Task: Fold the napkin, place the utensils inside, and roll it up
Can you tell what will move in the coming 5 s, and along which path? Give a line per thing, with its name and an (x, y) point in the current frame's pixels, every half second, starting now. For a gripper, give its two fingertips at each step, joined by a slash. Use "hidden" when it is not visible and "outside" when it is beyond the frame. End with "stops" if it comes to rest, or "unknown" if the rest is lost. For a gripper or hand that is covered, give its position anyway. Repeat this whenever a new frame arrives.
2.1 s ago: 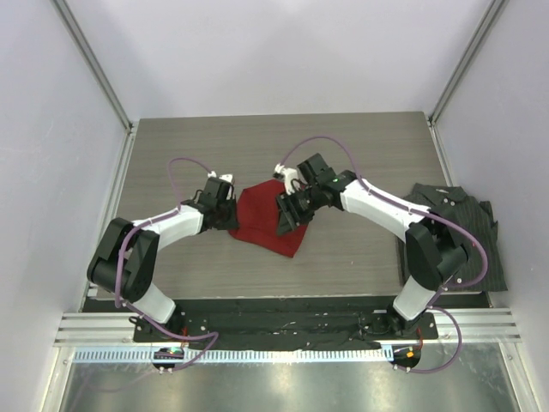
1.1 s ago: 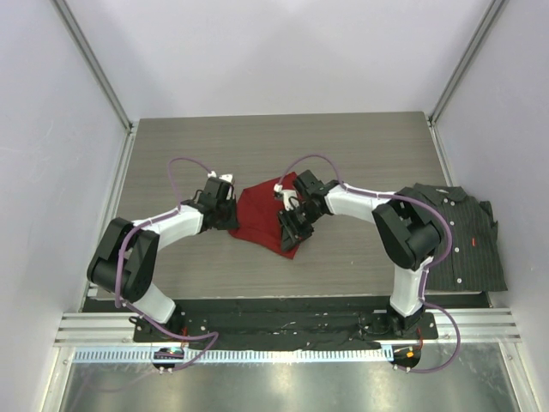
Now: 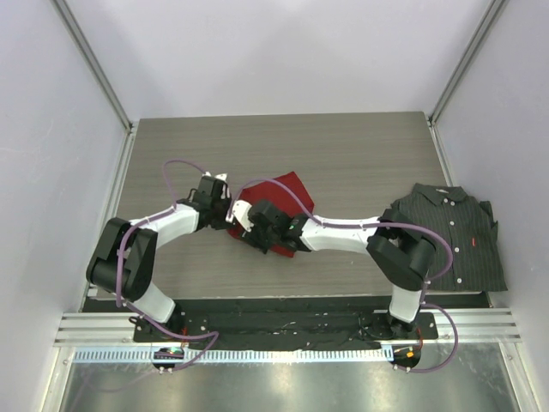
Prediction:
red cloth napkin: (273, 214) (273, 214) (274, 217) (275, 221) (276, 225) (276, 226) (276, 226) (276, 226) (276, 226) (276, 227) (279, 235)
robot's left gripper: (236, 225)/(236, 225) (236, 225)/(237, 225) (224, 223)/(237, 220) (216, 236)/(235, 230) (227, 232)/(240, 229) (236, 232)/(240, 231) (240, 233)/(240, 233) (239, 234)/(240, 234) (240, 235)/(240, 234) (214, 231)/(236, 224) (206, 241)/(228, 234)
robot's right gripper: (255, 242)/(262, 227) (255, 242)/(261, 229) (256, 242)/(258, 238) (258, 252)/(260, 248) (261, 254)/(262, 251) (261, 254)/(263, 251) (264, 252)/(272, 238) (253, 255)/(259, 238) (258, 253)/(261, 244) (256, 253)/(259, 249) (260, 260)/(263, 257)

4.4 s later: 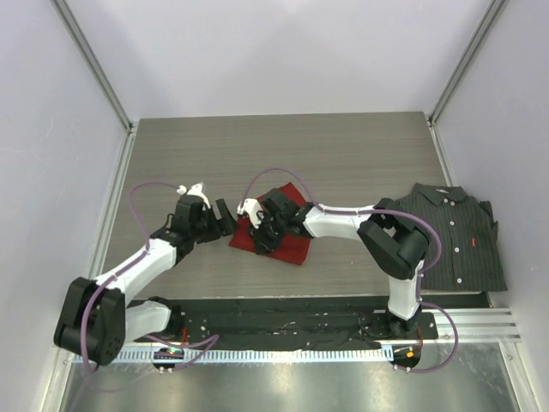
red cloth napkin: (275, 226) (279, 235) (284, 236) (284, 236) (285, 235) (284, 232) (281, 233) (281, 233) (280, 234) (278, 237) (278, 239)
robot's left gripper: (216, 231)/(237, 224) (205, 240)/(227, 233) (223, 243)/(241, 238) (234, 237)/(250, 234) (248, 238)/(248, 238) (246, 240)/(247, 240) (245, 243)/(245, 243) (245, 243)/(245, 243) (238, 240)/(247, 238) (221, 241)/(237, 237) (231, 240)/(244, 238)
robot's right gripper: (257, 253)/(259, 248) (260, 260)/(262, 257) (264, 258)/(266, 257) (266, 256)/(267, 257) (267, 256)/(268, 256) (262, 243)/(270, 234) (264, 259)/(272, 242) (266, 261)/(273, 245) (266, 255)/(269, 249) (264, 257)/(267, 253) (264, 258)/(266, 256)

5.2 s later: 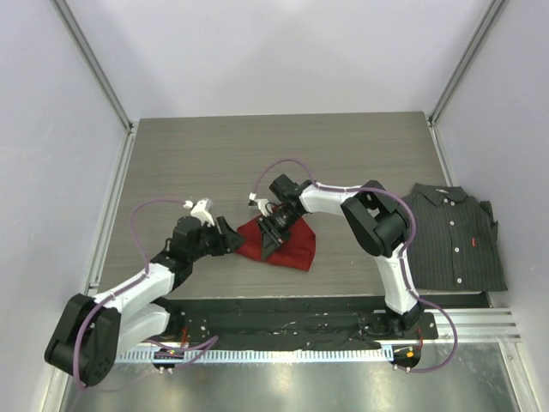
robot's left gripper: (233, 240)/(244, 238) (240, 241)/(240, 241) (241, 240)/(241, 240) (241, 242)/(241, 242) (241, 242)/(242, 242) (242, 242)/(242, 242) (242, 242)/(242, 242) (244, 241)/(245, 241) stops
robot's right gripper: (263, 259)/(266, 258) (261, 259)/(268, 255) (276, 254)/(289, 238) (289, 268)/(303, 250) (288, 268)/(302, 249) (290, 268)/(303, 249) (293, 265)/(300, 257) (291, 269)/(300, 263) (281, 259)/(297, 241) (261, 259)/(271, 238) (267, 258)/(272, 249)

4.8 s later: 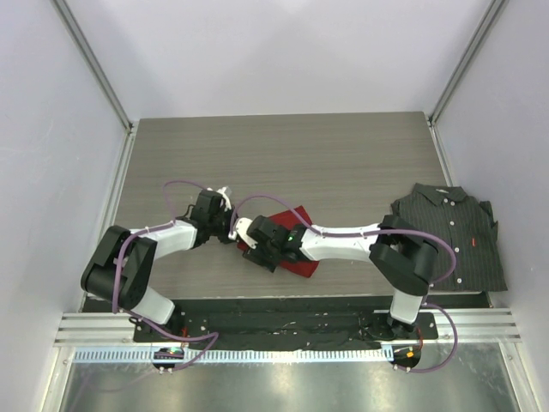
red cloth napkin: (282, 242) (281, 246) (278, 249) (277, 251) (278, 250) (276, 251) (276, 251) (276, 249) (271, 253) stops
robot's left gripper: (250, 237)/(250, 237) (231, 236)/(246, 231) (227, 245)/(240, 241) (238, 246)/(243, 245) (243, 245)/(244, 245) (242, 246)/(243, 246) (242, 248)/(242, 247) (228, 236)/(246, 229) (225, 244)/(239, 240) (231, 247)/(239, 245) (238, 246)/(238, 246)
robot's right gripper: (265, 261)/(273, 244) (265, 260)/(269, 253) (262, 265)/(265, 261) (261, 267)/(264, 264) (263, 260)/(274, 249) (262, 267)/(273, 245) (266, 267)/(275, 248) (268, 263)/(273, 254) (262, 263)/(266, 259) (262, 264)/(265, 261) (261, 261)/(272, 249)

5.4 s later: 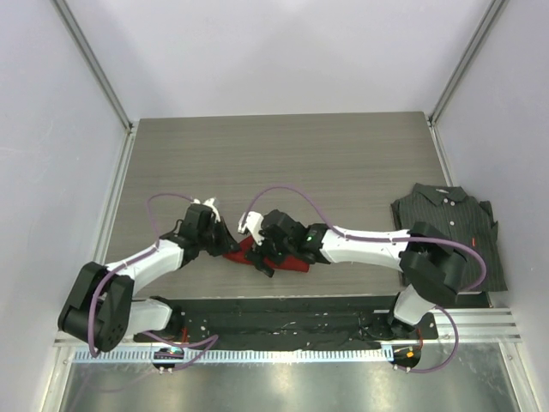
robot's left gripper: (239, 247)/(239, 247) (240, 248)/(241, 248) (223, 242)/(241, 237) (222, 245)/(238, 241) (229, 248)/(241, 245) (236, 247)/(238, 247) (238, 247)/(240, 247) (240, 249)/(242, 248) (223, 240)/(243, 234) (224, 245)/(243, 241) (229, 240)/(243, 238)
robot's right gripper: (258, 266)/(270, 242) (264, 267)/(272, 246) (264, 262)/(267, 255) (261, 263)/(264, 259) (260, 265)/(263, 264) (260, 261)/(270, 254) (261, 269)/(271, 244) (267, 263)/(272, 248) (267, 259)/(271, 252) (263, 260)/(267, 257) (264, 263)/(267, 263)

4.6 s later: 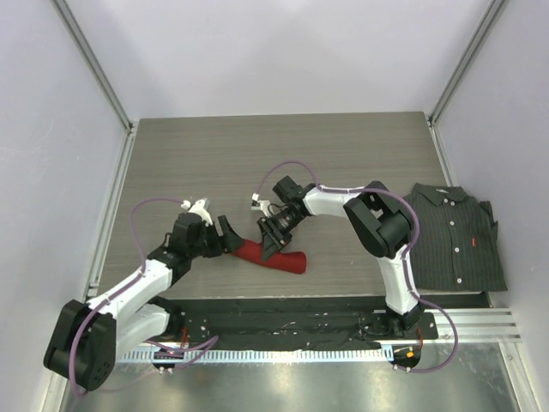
red cloth napkin: (269, 257) (270, 259) (271, 256) (272, 253) (273, 254) (273, 251) stops
robot's left gripper: (225, 244)/(243, 240) (233, 242)/(243, 240) (240, 241)/(241, 241) (243, 241)/(243, 241) (244, 242)/(244, 242) (230, 238)/(247, 234) (228, 243)/(244, 239) (236, 241)/(241, 240) (240, 239)/(240, 239) stops
robot's right gripper: (263, 261)/(266, 259) (265, 263)/(268, 263) (267, 255)/(277, 249) (264, 258)/(277, 234) (265, 256)/(272, 242) (268, 253)/(273, 247) (265, 252)/(269, 251) (264, 254)/(269, 253) (263, 251)/(278, 237) (265, 258)/(277, 233) (270, 257)/(276, 246)

